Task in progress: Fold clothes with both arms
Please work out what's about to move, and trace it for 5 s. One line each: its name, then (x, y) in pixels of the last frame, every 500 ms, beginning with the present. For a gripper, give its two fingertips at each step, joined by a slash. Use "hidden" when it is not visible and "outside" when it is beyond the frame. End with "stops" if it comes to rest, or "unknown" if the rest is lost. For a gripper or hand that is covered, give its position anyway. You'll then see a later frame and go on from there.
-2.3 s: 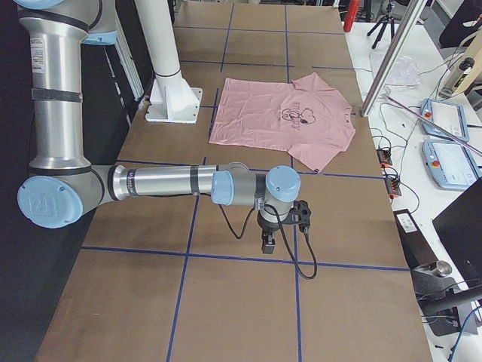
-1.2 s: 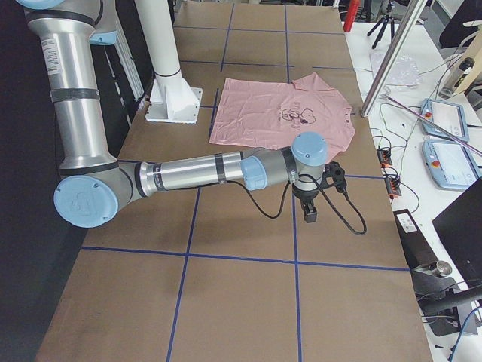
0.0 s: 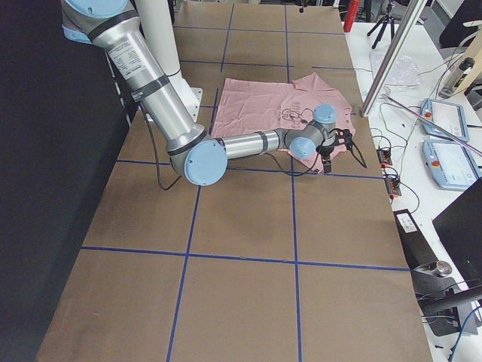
robot's left gripper: (305, 9)/(301, 14) (307, 9)/(304, 14) (307, 9)/(304, 14) (307, 9)/(304, 14) (306, 9)/(304, 14) (306, 9)/(304, 14) (306, 9)/(304, 14) (306, 11)/(304, 15) (307, 33)/(307, 39) (311, 57)/(312, 63) (314, 69)/(316, 76)
robot's right gripper: (323, 156)/(326, 172) (316, 160)/(320, 176) (315, 163)/(318, 177) (317, 168)/(317, 170) (321, 149)/(321, 149) (322, 128)/(322, 128) (323, 125)/(323, 125) (324, 117)/(326, 122) (321, 107)/(322, 120) (313, 107)/(313, 121) (312, 112)/(311, 126)

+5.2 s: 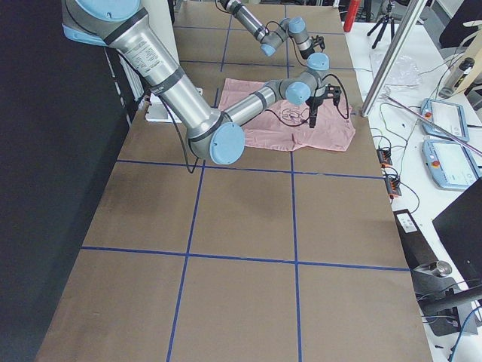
robot's left gripper: (314, 69)/(316, 77) (314, 70)/(315, 77) (314, 73)/(315, 78) (315, 76)/(315, 76) (319, 77)/(319, 77) (318, 92)/(318, 92) (314, 98)/(314, 98) (313, 95)/(316, 99) (296, 85)/(300, 91) (277, 67)/(279, 73) (270, 65)/(271, 71)
robot's right gripper: (312, 113)/(311, 127) (312, 114)/(311, 129) (312, 115)/(311, 129) (312, 115)/(311, 130) (311, 117)/(310, 131) (307, 121)/(307, 136) (307, 123)/(306, 138) (306, 122)/(305, 137) (285, 122)/(282, 137) (247, 122)/(242, 137) (219, 129)/(213, 143)

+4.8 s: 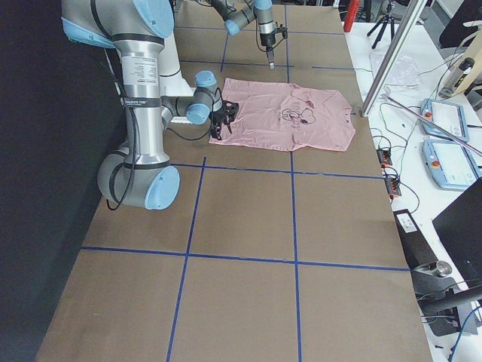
robot's left gripper: (271, 65)/(272, 71) (270, 65)/(271, 71) (270, 64)/(270, 69) (270, 63)/(270, 68) (269, 63)/(270, 68) (269, 63)/(270, 68) (269, 63)/(270, 68) (269, 65)/(269, 70) (255, 69)/(257, 76) (234, 73)/(238, 81) (224, 74)/(229, 83)
robot's right gripper: (227, 126)/(221, 140) (216, 134)/(210, 147) (214, 136)/(208, 150) (213, 134)/(207, 147) (212, 136)/(207, 149) (212, 139)/(207, 149) (211, 140)/(210, 143) (212, 141)/(212, 142) (216, 141)/(216, 141) (218, 137)/(218, 137) (218, 133)/(218, 133)

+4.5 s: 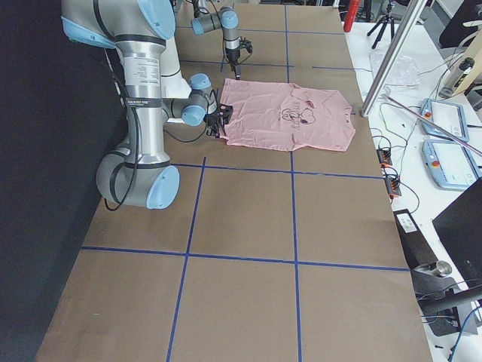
robot's left gripper: (234, 73)/(238, 81) (224, 75)/(228, 83) (222, 76)/(226, 85) (222, 77)/(226, 85) (224, 80)/(225, 83) (225, 79)/(227, 82) (227, 73)/(232, 82) (228, 74)/(232, 83) (228, 78)/(230, 82) (228, 80)/(228, 80) (227, 75)/(227, 76)

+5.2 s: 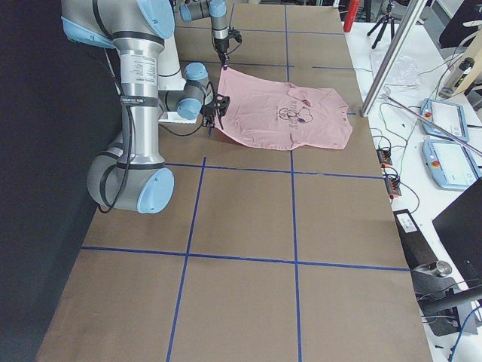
pink printed T-shirt: (280, 112) (276, 112) (272, 112) (268, 112) (274, 111) (279, 111) (283, 110) stops
robot's left gripper: (225, 71)/(225, 71) (210, 57)/(210, 57) (208, 54)/(208, 54) (239, 53)/(239, 54) (278, 62)/(278, 62) (297, 65)/(297, 66) (301, 70)/(301, 70) (302, 71)/(302, 71) (299, 70)/(302, 74) (297, 67)/(302, 74) (297, 67)/(302, 73)
robot's right gripper: (213, 127)/(213, 127) (192, 118)/(192, 119) (196, 114)/(196, 115) (239, 120)/(239, 120) (281, 121)/(281, 121) (306, 130)/(306, 130) (319, 133)/(319, 133) (317, 129)/(317, 129) (310, 131)/(312, 138) (295, 118)/(297, 133) (277, 117)/(275, 132)

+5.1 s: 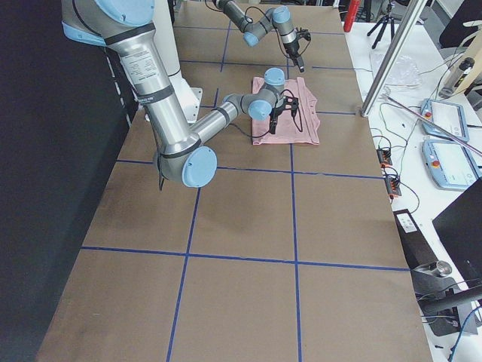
pink printed T-shirt: (285, 112) (285, 112) (285, 112) (284, 112) (281, 113) (278, 114) (271, 118) (249, 127) (235, 134) stops
robot's left gripper: (296, 67)/(302, 73) (291, 72)/(297, 78) (290, 72)/(296, 79) (290, 72)/(295, 78) (290, 72)/(295, 78) (289, 73)/(295, 79) (289, 73)/(295, 79) (289, 72)/(294, 78) (282, 72)/(287, 77) (249, 79)/(255, 85) (228, 89)/(234, 97)
robot's right gripper: (276, 119)/(273, 134) (263, 130)/(259, 143) (258, 131)/(255, 144) (259, 132)/(256, 145) (257, 138)/(256, 144) (254, 145)/(254, 145) (232, 141)/(232, 141) (199, 143)/(199, 143) (184, 141)/(182, 144) (205, 118)/(199, 128) (224, 105)/(218, 118)

